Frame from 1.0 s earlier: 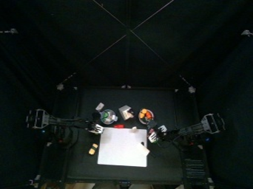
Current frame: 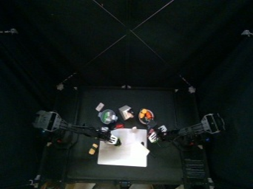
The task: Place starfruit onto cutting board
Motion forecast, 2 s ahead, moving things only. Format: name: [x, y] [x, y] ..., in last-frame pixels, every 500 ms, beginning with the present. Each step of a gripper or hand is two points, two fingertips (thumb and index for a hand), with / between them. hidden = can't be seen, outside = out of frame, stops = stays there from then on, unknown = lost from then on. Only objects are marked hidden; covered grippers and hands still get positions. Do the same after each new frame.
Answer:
green starfruit: [117, 142] [120, 143] [123, 144] stops
left robot hand: [118, 139]/[120, 144] [122, 141]/[123, 145] [125, 142]/[127, 146] stops
robot's left gripper: [116, 143]/[121, 145] [123, 144]/[129, 147] [123, 145]/[129, 148] stops

